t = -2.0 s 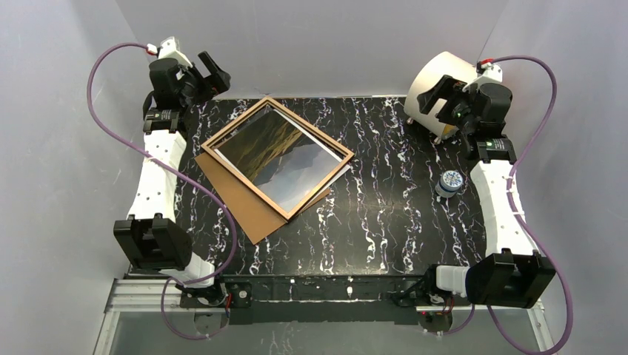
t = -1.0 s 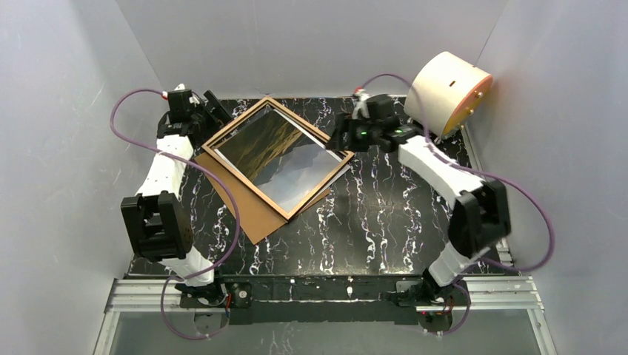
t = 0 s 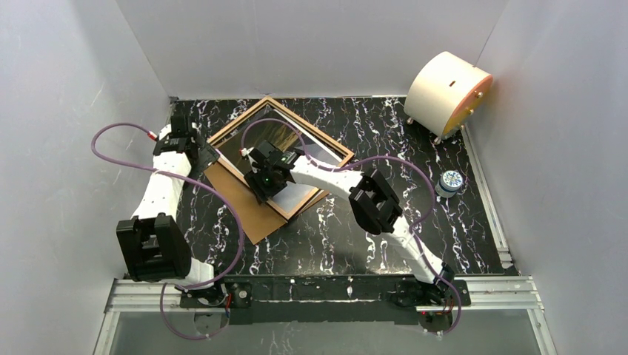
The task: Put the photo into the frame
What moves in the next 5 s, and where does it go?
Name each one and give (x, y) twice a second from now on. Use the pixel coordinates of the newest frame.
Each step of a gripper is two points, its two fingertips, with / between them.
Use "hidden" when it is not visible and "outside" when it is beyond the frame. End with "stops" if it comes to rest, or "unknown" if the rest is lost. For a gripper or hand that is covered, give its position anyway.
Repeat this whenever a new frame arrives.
wooden picture frame: (278, 154) (278, 154) (275, 151) (267, 147) (271, 145) (273, 144) (293, 148) (318, 153) (343, 159) (351, 158) (355, 157)
robot's left gripper: (189, 184)/(210, 163) (193, 185)/(213, 163) (208, 182)/(227, 160) (218, 170)/(236, 149) (235, 161)/(242, 149) (242, 158)/(246, 151) (249, 148)/(251, 144) (280, 149)/(283, 146) (310, 159)/(313, 155) (316, 157)/(320, 154) (308, 157)/(321, 145)
robot's right gripper: (261, 202)/(271, 195) (266, 200)/(268, 198) (258, 195)/(261, 193) (260, 175)/(263, 174) (263, 174)/(266, 173) (263, 176)/(266, 174) (268, 167)/(281, 164) (313, 150)/(330, 152) (317, 168)/(336, 172) (309, 184)/(323, 187) (313, 190)/(319, 191)

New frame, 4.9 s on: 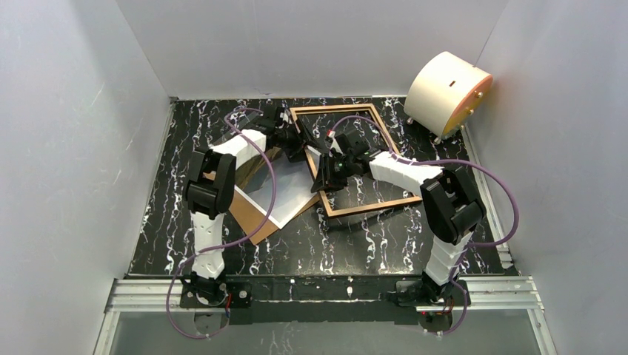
wooden picture frame: (354, 157) (364, 161) (367, 167) stops
landscape photo: (275, 165) (275, 165) (275, 165) (275, 165) (275, 165) (275, 165) (269, 167) (262, 169) stops
brown backing board: (262, 177) (262, 177) (262, 177) (262, 177) (262, 177) (262, 177) (257, 177) (250, 178) stops
clear plastic sheet: (272, 163) (272, 163) (272, 163) (272, 163) (272, 163) (272, 163) (267, 164) (261, 165) stops
robot's left gripper: (310, 158)/(321, 147) (275, 163)/(295, 149) (243, 190)/(265, 176) (234, 212)/(254, 200) (243, 211)/(257, 200) (240, 217)/(255, 206) (232, 215)/(245, 204) (215, 213)/(227, 202) (203, 211)/(217, 201) (202, 207)/(216, 197) (210, 187)/(223, 176)
robot's right gripper: (313, 190)/(319, 191) (316, 188)/(322, 190) (322, 200)/(329, 201) (314, 191)/(329, 191) (293, 190)/(306, 190) (289, 192)/(302, 192) (277, 199)/(288, 198) (282, 170)/(296, 168) (286, 173)/(302, 172) (279, 185)/(293, 184) (289, 152)/(304, 152)

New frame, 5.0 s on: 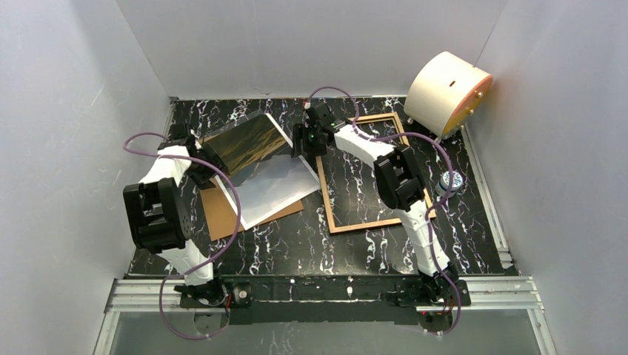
landscape photo: (258, 169) (258, 169) (248, 176) (245, 178) (243, 180) (243, 180) (243, 180) (243, 178) (242, 177) (246, 173) (252, 166)
clear plastic sheet: (257, 166) (257, 166) (249, 172) (246, 175) (245, 177) (245, 177) (245, 177) (245, 176) (245, 176) (250, 172) (257, 166)
robot's left gripper: (215, 186)/(227, 174) (222, 188)/(234, 176) (223, 187)/(234, 176) (223, 192)/(233, 182) (217, 198)/(226, 191) (217, 199)/(225, 193) (218, 199)/(224, 193) (218, 199)/(224, 194) (217, 199)/(223, 194) (206, 200)/(214, 194) (206, 195)/(215, 189)
robot's right gripper: (292, 156)/(308, 156) (288, 161)/(303, 161) (283, 176)/(294, 179) (283, 176)/(287, 178) (290, 192)/(293, 194) (290, 197)/(295, 199) (287, 202)/(294, 204) (289, 204)/(291, 205) (287, 198)/(287, 198) (290, 182)/(290, 182) (302, 172)/(302, 172)

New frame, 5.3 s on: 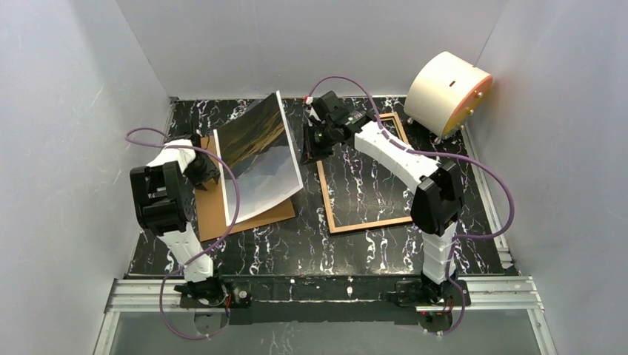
clear plastic sheet: (262, 162) (266, 160) (264, 160) (265, 163) (278, 170) (292, 180) (297, 186) (297, 186) (297, 186) (297, 182) (298, 170)
robot's left gripper: (205, 189)/(214, 183) (202, 174)/(214, 166) (218, 168)/(229, 159) (215, 184)/(222, 178) (208, 188)/(216, 183) (206, 190)/(213, 185) (206, 190)/(214, 185) (208, 178)/(218, 171) (221, 181)/(229, 174) (225, 182)/(231, 176) (213, 184)/(218, 178)
robot's right gripper: (302, 163)/(302, 163) (306, 158)/(306, 158) (298, 157)/(298, 157) (304, 159)/(304, 159) (319, 157)/(319, 157) (342, 180)/(342, 180) (346, 179)/(356, 183) (334, 165)/(345, 170) (329, 169)/(333, 172) (327, 165)/(327, 165) (327, 145)/(327, 145)

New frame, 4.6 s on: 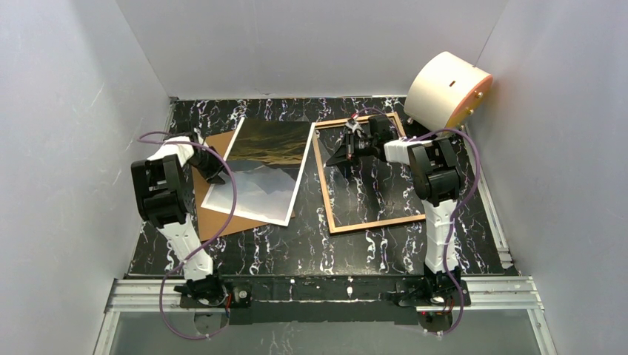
wooden picture frame: (368, 171) (368, 171) (368, 171) (368, 171) (368, 171) (368, 171) (368, 171) (367, 172) (356, 173) (345, 175) (345, 175)
landscape photo: (261, 170) (256, 166) (248, 167) (247, 170) stops
clear plastic sheet: (296, 181) (298, 167) (294, 161) (313, 151) (349, 135) (372, 115) (385, 134) (387, 135) (369, 141) (352, 149) (342, 156)
robot's left gripper: (224, 182)/(230, 177) (211, 184)/(216, 178) (195, 174)/(204, 165) (220, 174)/(226, 164) (225, 184)/(231, 175) (266, 170)/(281, 158) (311, 180)/(329, 173) (316, 178)/(322, 177) (306, 173)/(310, 173) (295, 171)/(300, 171) (288, 172)/(298, 168)
robot's right gripper: (326, 163)/(326, 163) (328, 132)/(328, 132) (324, 131)/(324, 131) (330, 124)/(330, 124) (369, 96)/(369, 96) (397, 86)/(397, 86) (405, 103)/(405, 103) (406, 104)/(406, 104) (388, 106)/(388, 106) (373, 121)/(373, 121) (365, 135)/(365, 135)

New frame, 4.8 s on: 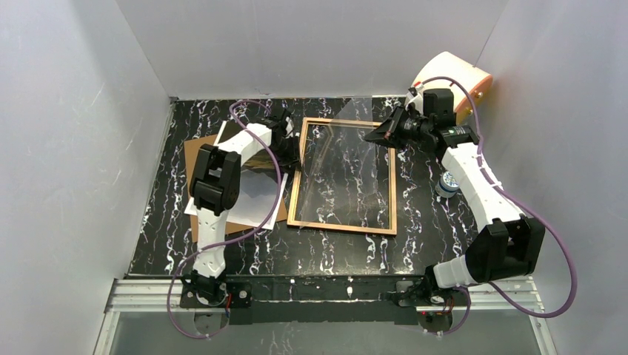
clear plastic sheet: (342, 157) (341, 155) (341, 162) (342, 167) (343, 168) stops
robot's left gripper: (290, 173)/(300, 170) (284, 163)/(293, 158) (276, 157)/(285, 152) (276, 174)/(287, 167) (279, 175)/(290, 169) (279, 175)/(293, 167) (282, 175)/(295, 168) stops
robot's right gripper: (366, 137)/(366, 137) (363, 129)/(363, 129) (362, 154)/(362, 154) (363, 164)/(365, 167) (358, 167)/(359, 168) (369, 168)/(369, 168) (377, 168)/(377, 168) stops

